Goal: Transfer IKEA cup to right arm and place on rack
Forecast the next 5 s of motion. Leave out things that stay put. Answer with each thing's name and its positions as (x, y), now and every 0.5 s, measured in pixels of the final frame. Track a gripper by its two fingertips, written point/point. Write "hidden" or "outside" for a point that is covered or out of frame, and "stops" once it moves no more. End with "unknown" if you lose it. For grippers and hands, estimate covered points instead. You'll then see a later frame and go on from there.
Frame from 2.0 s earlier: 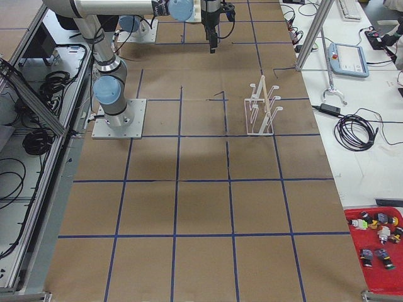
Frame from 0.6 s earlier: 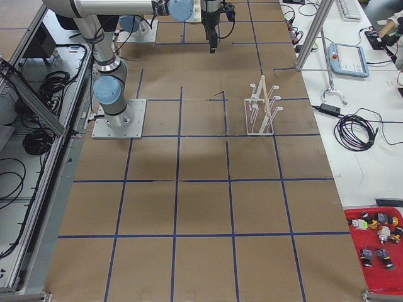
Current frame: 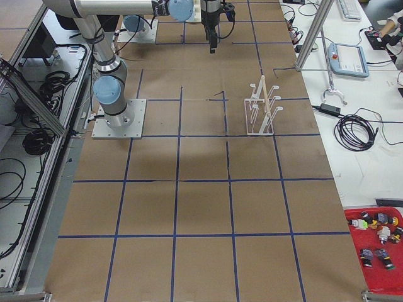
robot's left gripper: outside outside outside (213, 1)/(213, 8) (211, 8)/(211, 14) (209, 8)/(209, 15) (210, 11)/(210, 15) (212, 10)/(212, 10) outside outside outside
robot's right gripper: (209, 41)/(212, 53) (209, 41)/(212, 53) (209, 41)/(213, 53) (209, 42)/(213, 54) (209, 42)/(212, 54) (209, 41)/(212, 54) (209, 41)/(212, 54) (209, 41)/(212, 54) (215, 41)/(218, 54) (231, 33)/(230, 49) (234, 25)/(227, 43)

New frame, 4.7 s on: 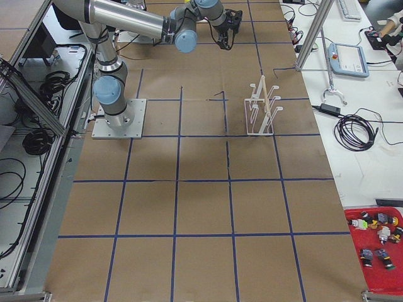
white cup: hidden hidden hidden (249, 8) (244, 14) (240, 19) stops
robot's left gripper: outside outside outside (244, 7)/(244, 7) (239, 14)/(239, 14) (233, 19)/(232, 19) stops
robot's right gripper: (233, 30)/(229, 47) (232, 22)/(225, 39) (229, 15)/(220, 31) (229, 14)/(220, 30) (230, 16)/(221, 32) (235, 22)/(225, 37) (235, 22)/(225, 37) (237, 16)/(228, 32) (240, 16)/(231, 31) (243, 16)/(234, 31) (244, 15)/(235, 30)

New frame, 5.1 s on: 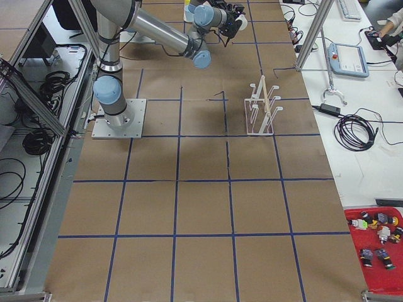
white cup: (239, 21) (239, 22) (239, 22) (239, 22) (239, 22) (240, 23) (246, 28) (251, 32) (259, 41) (269, 53) (279, 65)
robot's left gripper: (232, 20)/(232, 20) (232, 20)/(232, 20) (232, 20)/(232, 20) (237, 18)/(233, 19) (240, 16)/(229, 18) (242, 9)/(230, 11) outside outside (255, 5)/(255, 10) (239, 6)/(239, 13) outside/(219, 0)
robot's right gripper: (245, 15)/(235, 30) (244, 16)/(235, 30) (244, 17)/(237, 29) (244, 17)/(237, 28) (243, 17)/(236, 28) (243, 17)/(236, 28) (247, 19)/(240, 31) (256, 26)/(250, 39) (261, 35)/(260, 48) (273, 46)/(274, 58) (280, 61)/(284, 71)

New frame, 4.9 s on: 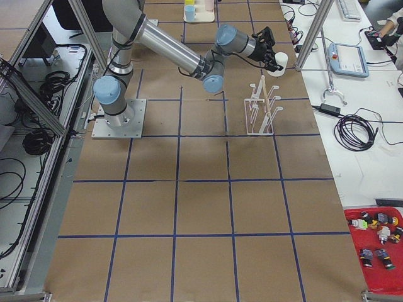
white cup: (278, 64) (281, 70) (283, 75) (280, 79) (277, 84) (275, 88) (273, 93) stops
robot's left gripper: outside/(220, 1) outside outside outside outside outside/(194, 5) (191, 8)/(192, 13) (189, 11)/(190, 17) (189, 11)/(189, 15) (192, 9)/(192, 10) outside
robot's right gripper: (280, 59)/(283, 70) (284, 66)/(288, 76) (285, 71)/(289, 81) (281, 75)/(285, 84) (279, 76)/(283, 86) (277, 74)/(283, 86) (281, 62)/(286, 75) (278, 43)/(285, 55) (271, 20)/(274, 37) (261, 9)/(257, 30) (252, 7)/(244, 25)

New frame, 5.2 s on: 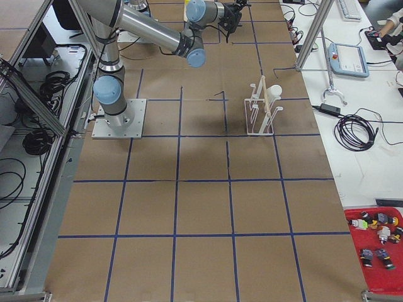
light blue cup: hidden hidden hidden hidden hidden (254, 1) (251, 8) (249, 13) stops
robot's left gripper: outside outside outside outside outside outside (243, 8)/(242, 8) (242, 14)/(242, 14) stops

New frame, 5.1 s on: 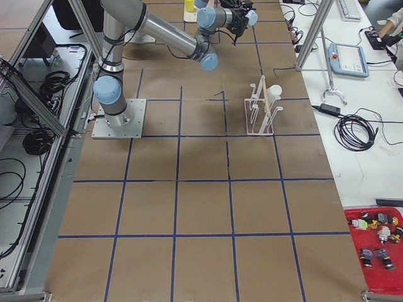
light blue cup: (249, 16) (249, 17) (249, 17) (249, 17) (249, 16) (249, 16) (250, 17) (254, 19) (267, 32) (276, 57) (285, 82)
robot's left gripper: (242, 15)/(241, 15) (241, 15)/(241, 15) (241, 15)/(241, 15) (242, 15)/(241, 15) (246, 13)/(242, 13) (249, 10)/(243, 11) (249, 5)/(238, 6) outside outside (246, 7)/(247, 10) (236, 2)/(238, 8)
robot's right gripper: (255, 11)/(247, 27) (256, 10)/(248, 27) (255, 10)/(248, 25) (255, 11)/(249, 23) (254, 11)/(249, 23) (254, 11)/(249, 23) (254, 11)/(249, 23) (259, 12)/(253, 25) (271, 26)/(270, 41) (283, 55)/(287, 67) (289, 77)/(294, 87)

